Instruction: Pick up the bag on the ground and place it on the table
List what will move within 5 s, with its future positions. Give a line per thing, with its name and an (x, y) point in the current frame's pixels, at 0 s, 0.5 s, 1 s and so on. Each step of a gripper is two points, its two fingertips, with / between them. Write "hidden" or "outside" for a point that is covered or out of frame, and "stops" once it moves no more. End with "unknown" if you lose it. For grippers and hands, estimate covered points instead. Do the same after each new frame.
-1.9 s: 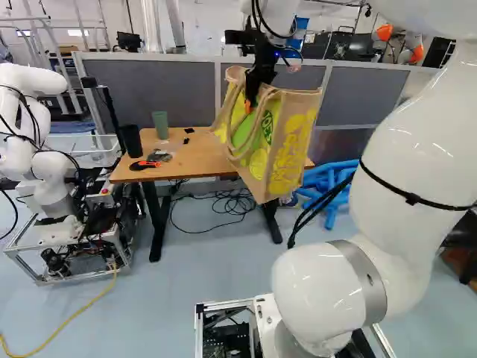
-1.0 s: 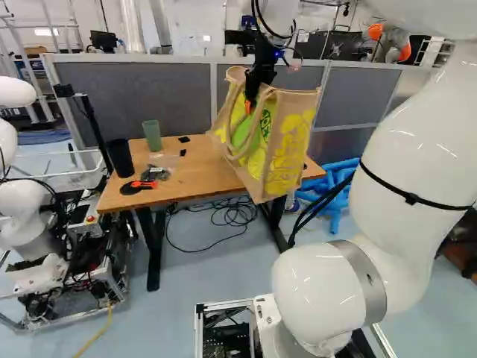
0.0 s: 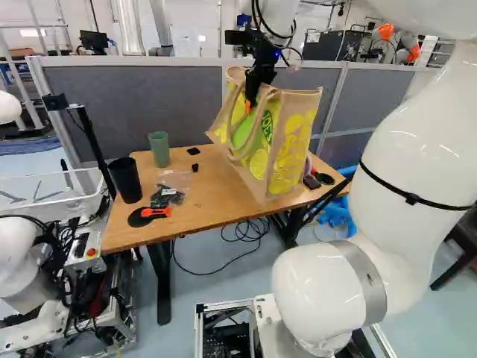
burlap tote bag with lemon print: (265, 133) (265, 133) (264, 132) (261, 130) (252, 135) (242, 143) (239, 151) (242, 158) (241, 160) stops
robot's right gripper: (249, 113)/(250, 113) (249, 113)/(250, 113) (248, 112)/(250, 112) (246, 110)/(247, 110) (238, 116)/(239, 116) (227, 124)/(228, 124) (225, 133)/(226, 133) (229, 141)/(230, 141) (229, 145)/(230, 145) (223, 146)/(237, 142) (218, 144)/(242, 138)

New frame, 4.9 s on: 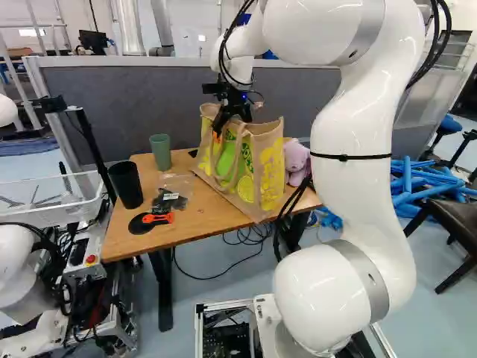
burlap tote bag with lemon print: (241, 162) (241, 162) (241, 162) (241, 162) (241, 162) (241, 162) (241, 162) (241, 162) (241, 159) (241, 152) (241, 143)
robot's right gripper: (218, 144)/(242, 138) (217, 140)/(241, 134) (216, 132)/(241, 126) (217, 124)/(242, 119) (218, 116)/(244, 111) (219, 108)/(246, 104) (220, 100)/(247, 97) stops

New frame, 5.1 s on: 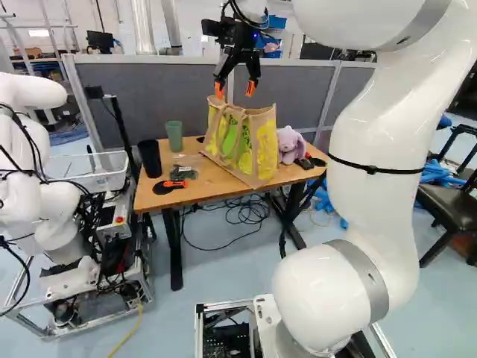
burlap tote bag with lemon print: (241, 141) (240, 135) (239, 128) (237, 123) stops
robot's right gripper: (220, 100)/(247, 97) (220, 100)/(247, 97) (220, 100)/(247, 97) (220, 100)/(247, 97) (220, 100)/(247, 97) (220, 100)/(247, 97) (221, 102)/(248, 98) (221, 107)/(249, 102) (223, 113)/(250, 108) (226, 122)/(253, 115) (230, 131)/(257, 124)

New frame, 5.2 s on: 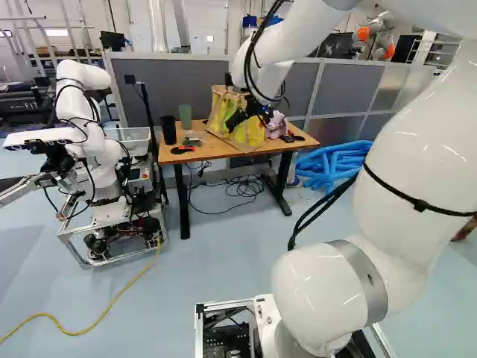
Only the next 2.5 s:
robot's right gripper: (231, 134)/(259, 128) (236, 142)/(265, 137) (240, 149)/(270, 145) (243, 154)/(274, 151) (245, 158)/(277, 156) (246, 160)/(279, 159)

